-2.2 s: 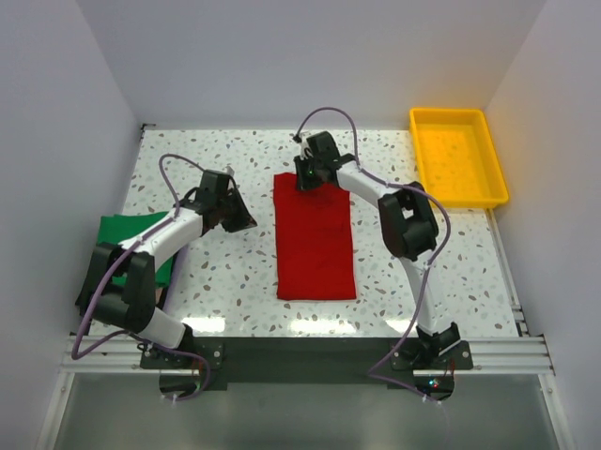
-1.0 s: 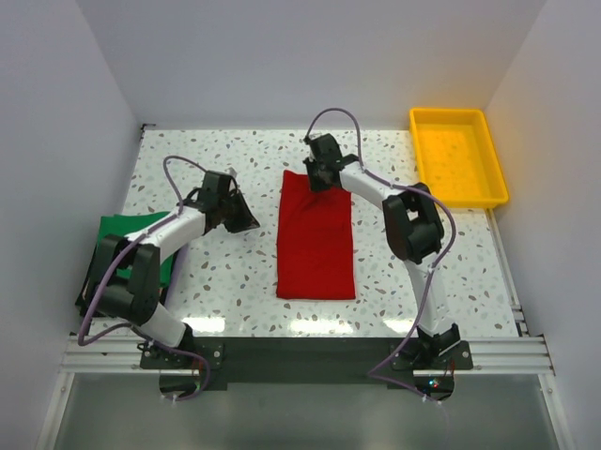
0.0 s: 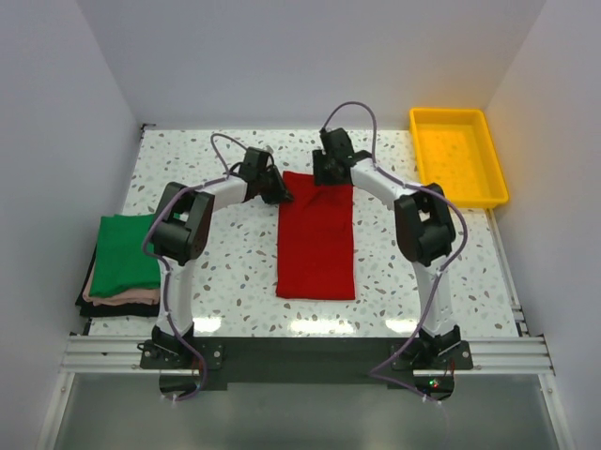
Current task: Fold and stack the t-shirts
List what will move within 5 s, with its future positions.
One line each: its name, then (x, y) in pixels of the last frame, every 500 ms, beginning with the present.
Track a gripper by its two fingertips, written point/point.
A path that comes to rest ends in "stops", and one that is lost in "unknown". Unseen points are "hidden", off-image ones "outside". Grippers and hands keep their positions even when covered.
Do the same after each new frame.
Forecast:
robot's right gripper: (317, 182)/(329, 181) (348, 182)/(359, 184) (346, 193)/(354, 194) (346, 193)/(352, 194) (346, 198)/(352, 199) (352, 201)/(352, 201) (361, 202)/(361, 202) (359, 204)/(359, 204) (335, 200)/(335, 200) (321, 205)/(324, 206) (319, 199)/(330, 202)

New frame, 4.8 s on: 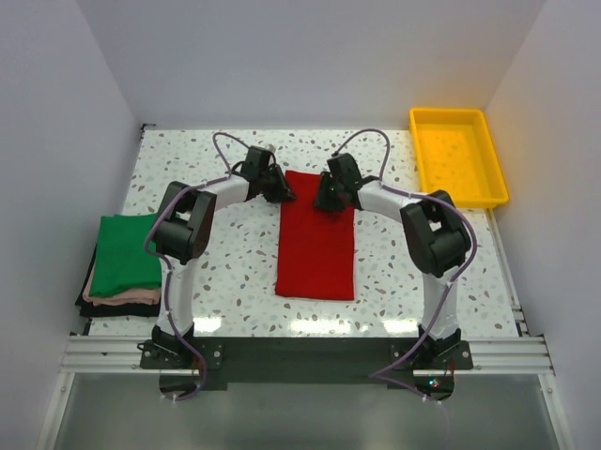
red t-shirt: (316, 236) (316, 236) (318, 228) (320, 222) stops
robot's left gripper: (293, 198)/(295, 197) (294, 197)/(296, 196) (293, 194)/(299, 191) (286, 187)/(296, 182) (271, 230)/(282, 225) (284, 249)/(292, 247) (281, 270)/(288, 268) (281, 273)/(288, 272) (281, 282)/(292, 280) (283, 282)/(293, 279) (287, 278)/(289, 277)
robot's right gripper: (315, 204)/(324, 207) (328, 198)/(330, 198) (328, 213)/(329, 213) (324, 198)/(326, 199) (331, 182)/(342, 189) (349, 220)/(357, 224) (345, 261)/(353, 264) (350, 273)/(360, 276) (354, 276)/(366, 281) (350, 277)/(360, 281) (353, 278)/(355, 279)

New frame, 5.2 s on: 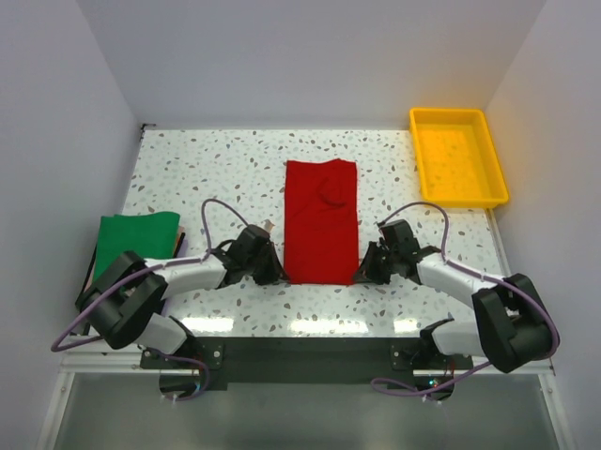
red t-shirt: (321, 222) (320, 239) (323, 240) (322, 226) (321, 216) (320, 209) (320, 209) (323, 207) (324, 207) (324, 206) (282, 183)
robot's left gripper: (287, 279)/(287, 279) (286, 298)/(286, 298) (290, 283)/(290, 283) (291, 229)/(291, 229) (286, 183)/(291, 181) (273, 181)/(281, 176) (288, 199)/(295, 196) (276, 205)/(293, 199) (284, 207)/(299, 202) (300, 210)/(300, 210) (263, 166)/(263, 166)
robot's right gripper: (353, 280)/(353, 280) (359, 291)/(360, 291) (366, 283)/(366, 283) (354, 230)/(354, 230) (339, 172)/(346, 177) (344, 173)/(356, 179) (338, 178)/(342, 179) (341, 178)/(345, 180) (339, 177)/(343, 179) (340, 169)/(344, 172) (344, 171)/(351, 174)

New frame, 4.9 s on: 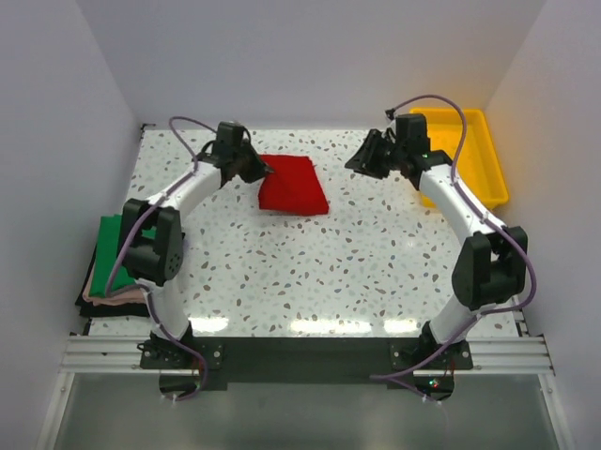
red t-shirt: (292, 186) (211, 163) (162, 164) (140, 186) (148, 216) (145, 232) (144, 236) (143, 240) stops
robot's left gripper: (272, 172)/(272, 172) (207, 137)/(207, 137) (151, 142)/(151, 142) (132, 163)/(132, 163) (122, 199)/(123, 199) (93, 246)/(119, 215) (111, 230)/(135, 202) (142, 270)/(158, 240) (170, 204)/(194, 182) (277, 220)/(307, 216) (284, 221)/(314, 222)
robot's right gripper: (347, 166)/(354, 169) (335, 188)/(343, 190) (336, 187)/(343, 189) (332, 190)/(339, 192) (328, 206)/(335, 207) (328, 222)/(334, 223) (330, 224)/(337, 224) (333, 235)/(340, 235) (337, 225)/(346, 225) (355, 211)/(367, 211) (361, 223)/(374, 224)

